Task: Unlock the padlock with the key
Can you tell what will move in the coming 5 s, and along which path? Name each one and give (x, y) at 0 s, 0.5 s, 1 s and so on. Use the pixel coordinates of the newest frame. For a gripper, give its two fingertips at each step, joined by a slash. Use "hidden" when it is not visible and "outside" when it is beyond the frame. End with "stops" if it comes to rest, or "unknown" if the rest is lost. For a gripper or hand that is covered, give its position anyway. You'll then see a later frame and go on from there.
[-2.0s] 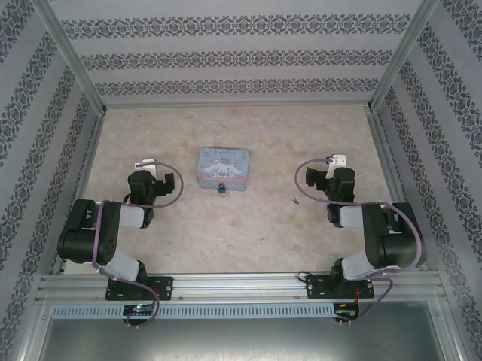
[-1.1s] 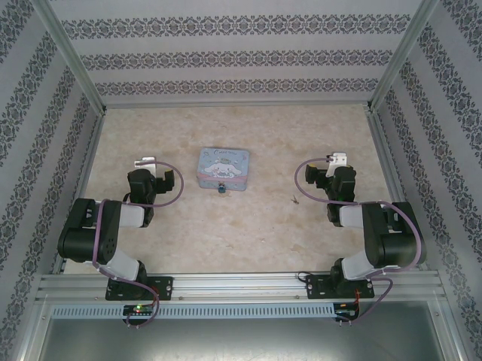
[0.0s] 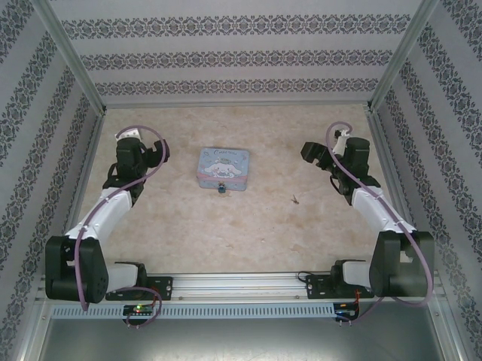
small metal keys on a ring: (295, 200) (295, 200) (295, 200) (295, 200) (295, 201) (295, 201) (294, 203) (273, 205) (261, 205) (248, 180) (231, 147)
robot's left gripper: (135, 151)/(161, 144) (164, 169)/(187, 160) (179, 174)/(202, 167) (182, 173)/(205, 165) (185, 172)/(206, 163) (186, 174)/(208, 165) (186, 174)/(208, 166) (186, 174)/(208, 166) (188, 176)/(208, 167) (202, 173)/(216, 157) (221, 160)/(221, 138)
robot's right gripper: (306, 146)/(324, 153) (285, 180)/(299, 185) (291, 191)/(305, 195) (292, 193)/(302, 196) (295, 197)/(303, 199) (294, 200)/(301, 202) (298, 201)/(298, 201) (277, 202)/(277, 202) (261, 198)/(261, 198) (255, 180)/(255, 180) (237, 135)/(238, 135)

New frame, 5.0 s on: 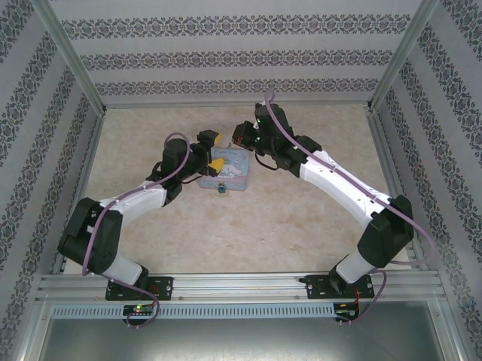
robot's left gripper: (222, 159)/(221, 137) (228, 146)/(221, 129) (229, 142)/(224, 130) (227, 139)/(223, 131) (228, 145)/(222, 131) (228, 146)/(222, 131) (229, 143)/(223, 131) (228, 142)/(223, 132) (227, 140)/(225, 135) stops
robot's right gripper: (236, 133)/(236, 133) (230, 131)/(230, 131) (227, 132)/(227, 132) (229, 139)/(229, 139) (228, 132)/(228, 132) (227, 130)/(227, 130) (228, 136)/(228, 136) (232, 140)/(232, 140) (232, 138)/(232, 138) (233, 139)/(234, 139) (234, 137)/(244, 145)

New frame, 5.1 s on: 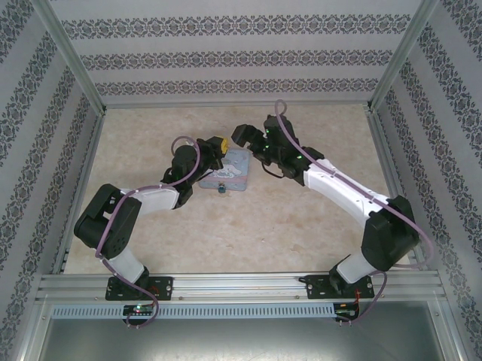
small metal keys on a ring: (227, 148) (230, 140) (226, 138) (224, 138) (223, 137) (222, 137) (221, 137) (220, 138) stops
robot's left gripper: (225, 139)/(225, 139) (233, 130)/(233, 130) (228, 128)/(228, 128) (223, 128)/(223, 128) (223, 127)/(223, 126) (222, 126)/(222, 126) (222, 126)/(222, 126) (222, 129)/(223, 125) (218, 129)/(219, 124) (216, 129)/(217, 126) (217, 128)/(217, 127)
robot's right gripper: (236, 134)/(254, 147) (256, 124)/(268, 137) (237, 134)/(243, 141) (230, 131)/(232, 136) (226, 134)/(227, 138) (221, 133)/(223, 137) (221, 134)/(221, 134) (221, 135)/(221, 135) (221, 137)/(221, 137) (221, 137)/(221, 137) (220, 133)/(223, 141)

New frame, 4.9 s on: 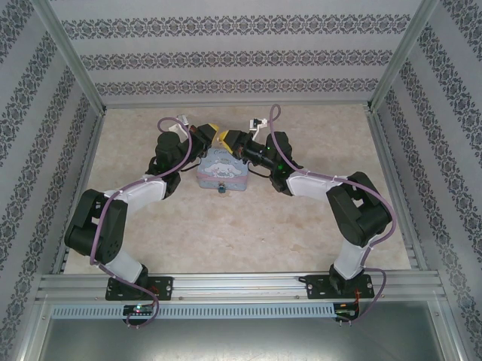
robot's left gripper: (217, 128)/(217, 127) (218, 129)/(218, 129) (219, 122)/(219, 122) (219, 119)/(219, 119) (220, 118)/(220, 118) (219, 117)/(219, 117) (218, 120)/(218, 119) stops
robot's right gripper: (220, 136)/(221, 139) (237, 127)/(245, 140) (256, 129)/(281, 134) (285, 131)/(315, 130) (283, 135)/(312, 136) (251, 127)/(264, 136) (229, 125)/(232, 131) (222, 126)/(224, 131) (217, 129)/(220, 133) stops

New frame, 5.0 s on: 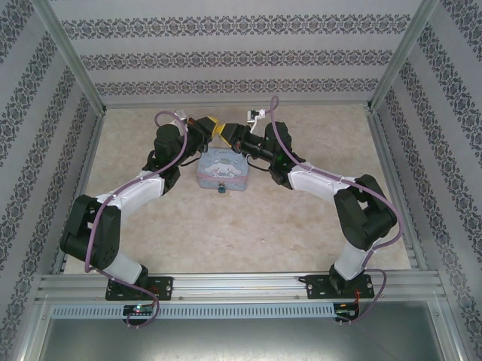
small metal keys on a ring: (219, 134) (218, 135) (218, 138) (218, 139) (218, 139) (218, 140) (223, 142) (229, 144) (234, 146) (234, 153) (233, 155)
robot's left gripper: (217, 121)/(217, 121) (217, 121)/(217, 121) (218, 124)/(218, 124) (217, 124)/(217, 124) (216, 125)/(216, 125) (215, 126)/(215, 126) (215, 127)/(215, 127) (203, 131)/(206, 118) (197, 166)/(212, 157) (206, 191)/(221, 190) (213, 192)/(225, 193)
robot's right gripper: (218, 130)/(219, 133) (217, 132)/(218, 133) (220, 135)/(221, 136) (220, 135)/(220, 136) (221, 135)/(221, 136) (220, 136)/(220, 136) (220, 137)/(220, 137) (227, 138)/(227, 138) (236, 143)/(236, 144) (236, 151)/(236, 151) (236, 152)/(236, 153)

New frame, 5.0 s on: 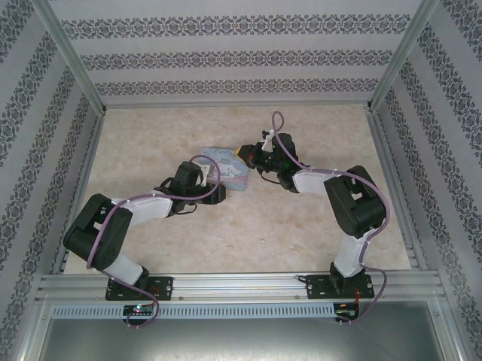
small metal keys on a ring: (233, 155) (233, 156) (234, 157) (234, 158) (234, 159) (235, 160) (237, 161) (240, 154) (240, 147) stops
blue cartoon tin box: (224, 168) (224, 168) (225, 167) (228, 165) (228, 164) (231, 163) (234, 161) stops
robot's left gripper: (213, 191)/(225, 192) (213, 190)/(223, 191) (219, 188)/(229, 189) (225, 184)/(235, 185) (227, 185)/(236, 185) (232, 182)/(240, 180) (234, 183)/(241, 181) (232, 183)/(241, 182) (229, 182)/(239, 182) (229, 181)/(239, 182) (236, 180)/(245, 180)

